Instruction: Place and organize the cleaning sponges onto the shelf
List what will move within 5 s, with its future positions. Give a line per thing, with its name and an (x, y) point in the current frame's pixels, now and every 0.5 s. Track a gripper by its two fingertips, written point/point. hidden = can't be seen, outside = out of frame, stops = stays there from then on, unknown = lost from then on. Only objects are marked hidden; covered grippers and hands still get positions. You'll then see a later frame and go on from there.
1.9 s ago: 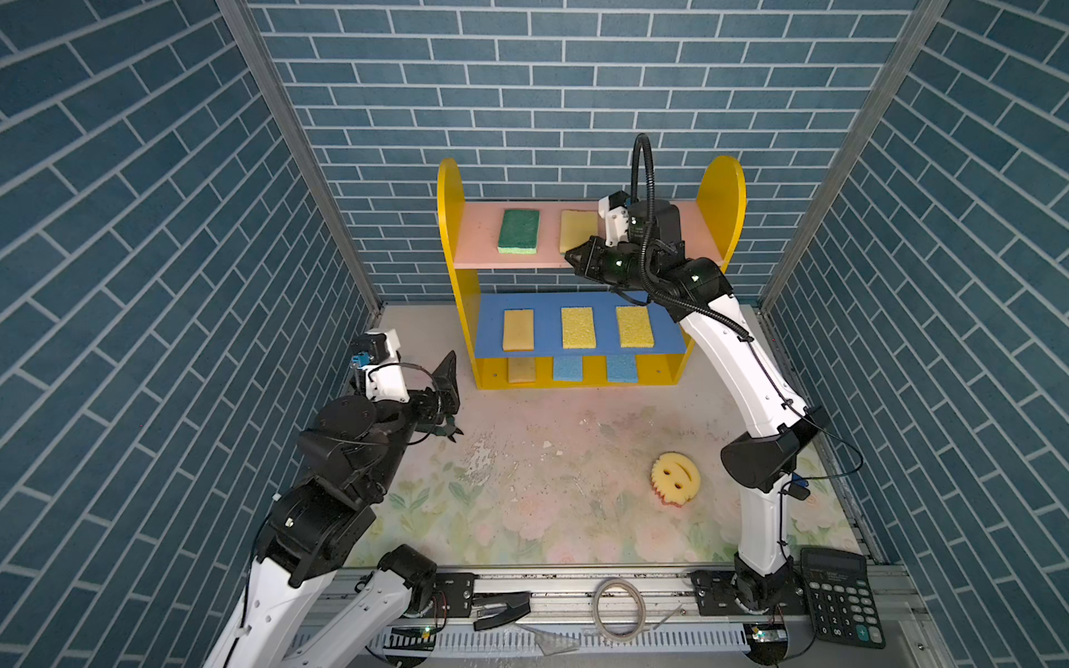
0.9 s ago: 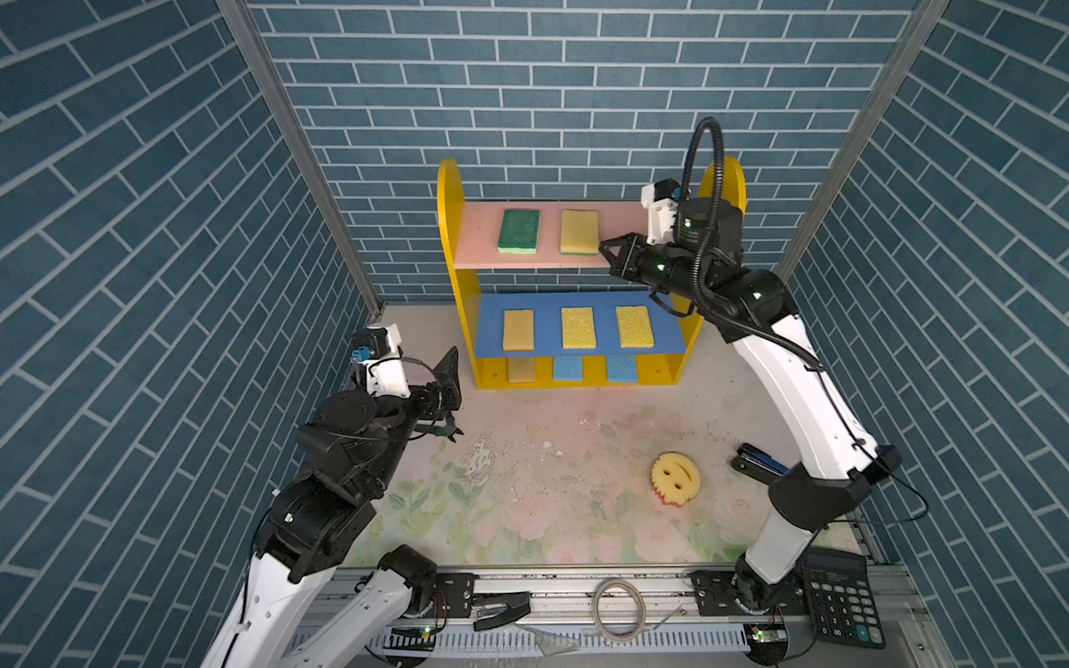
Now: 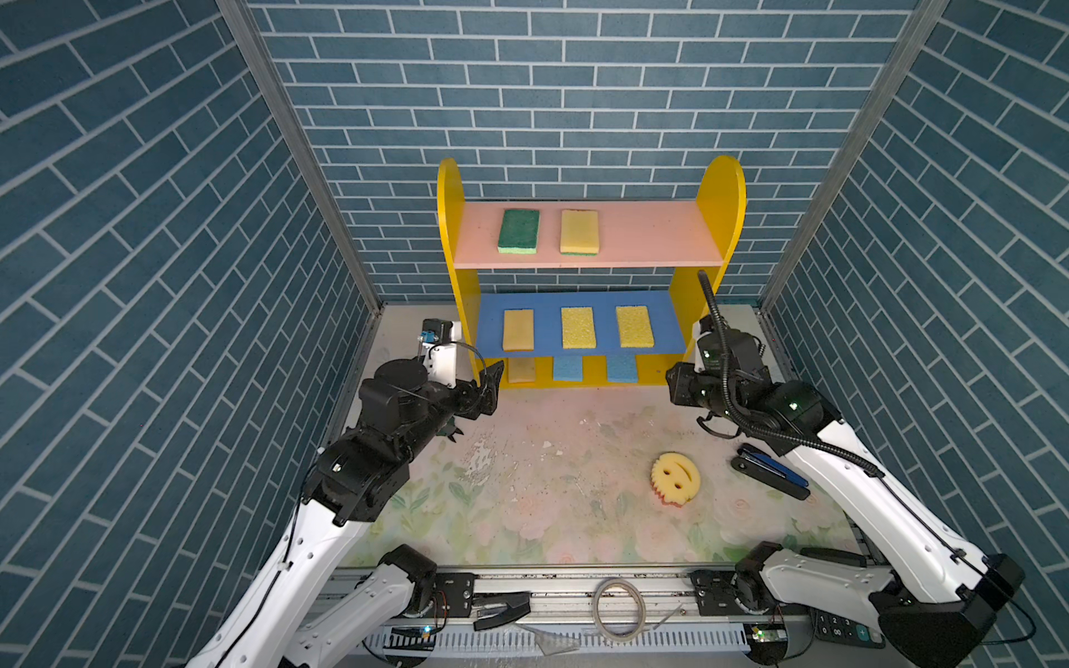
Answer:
round yellow and pink smiley sponge: (675, 478) (675, 478) (675, 478) (671, 474) (654, 456) (632, 430) (610, 411) (612, 392) (614, 373) (618, 363) (621, 363)
robot's left gripper: (457, 354)/(502, 364) (495, 410)/(530, 419) (529, 432)/(560, 440) (545, 426)/(575, 434) (555, 432)/(586, 440) (582, 440)/(614, 444) (599, 426)/(623, 425) (602, 411)/(609, 410) (612, 385)/(617, 385) (621, 386)/(626, 386) (625, 381)/(629, 378)
robot's right gripper: (668, 374)/(687, 376) (685, 458)/(713, 465) (697, 476)/(718, 483) (682, 469)/(699, 476) (674, 465)/(678, 466) (639, 422)/(641, 423) (622, 415)/(623, 415) (618, 391)/(630, 395) (626, 372)/(647, 382) (620, 356)/(624, 360) (627, 353)/(628, 354)

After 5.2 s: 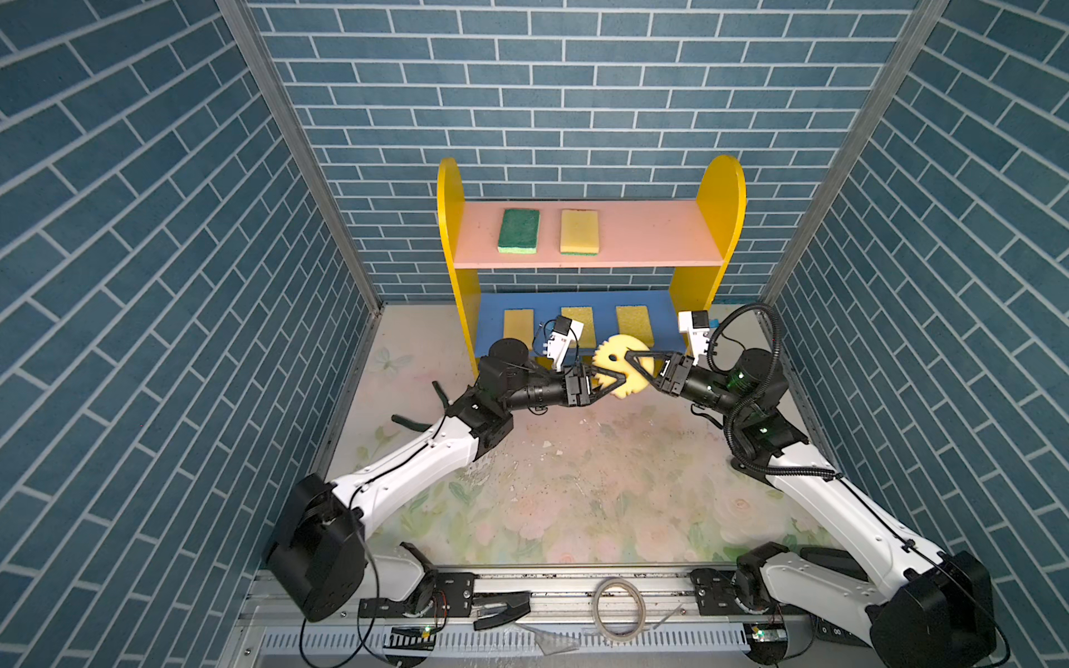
round yellow and pink smiley sponge: (621, 366) (629, 352) (639, 311) (649, 270) (656, 245) (660, 237) (663, 233) (664, 237) stops
robot's left gripper: (613, 378)/(623, 378) (513, 357)/(543, 364) (474, 362)/(511, 369) (472, 362)/(511, 370) (471, 362)/(510, 369) (471, 362)/(510, 368) (467, 365)/(507, 370) stops
robot's right gripper: (628, 355)/(628, 356) (633, 345)/(635, 347) (637, 308)/(641, 309) (648, 261)/(652, 264) (664, 233)/(669, 237) (672, 229)/(679, 234) (670, 222)/(683, 233) (670, 219)/(690, 236) (657, 214)/(687, 241) (655, 215)/(688, 241) (666, 215)/(702, 240)

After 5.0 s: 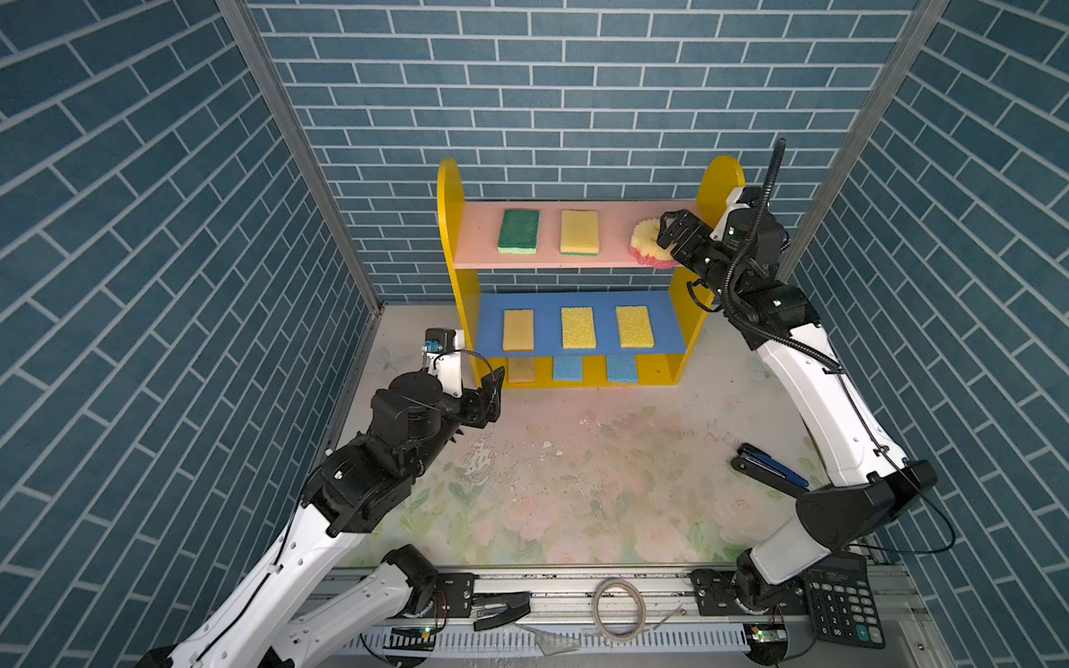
robot's right gripper: (663, 216)/(699, 240) (736, 241)/(740, 243) (662, 265)/(663, 266) (668, 257)/(668, 258) (672, 257)/(672, 257) (662, 257)/(663, 258) stops

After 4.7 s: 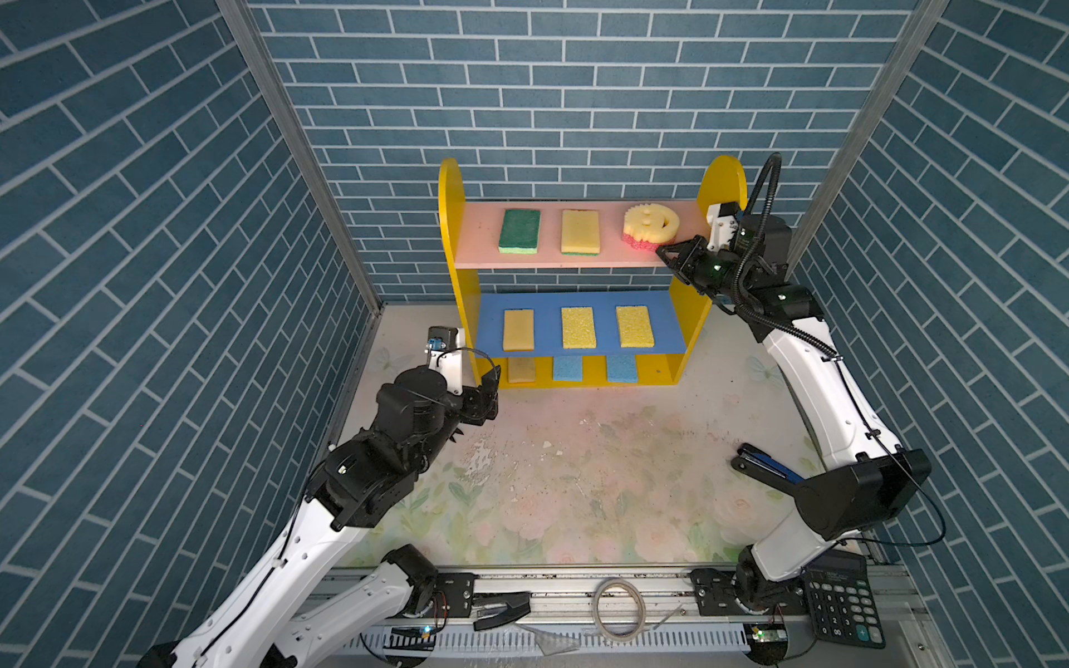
robot's left gripper: (456, 362)/(499, 369) (452, 359)/(497, 365) (418, 348)/(477, 354) (383, 344)/(448, 344) (401, 345)/(462, 347) (415, 351)/(472, 352) (434, 398)/(479, 406) (432, 406)/(474, 411) (424, 383)/(465, 388) (414, 399)/(455, 398) (412, 391)/(453, 389)
robot's right gripper: (659, 249)/(660, 250) (676, 253)/(676, 254) (749, 283)/(749, 284) (760, 334)/(777, 338) (730, 351)/(751, 355) (714, 364)/(741, 368) (719, 388)/(764, 397) (716, 388)/(765, 395) (726, 398)/(772, 409) (724, 397)/(767, 407) (713, 397)/(753, 403)

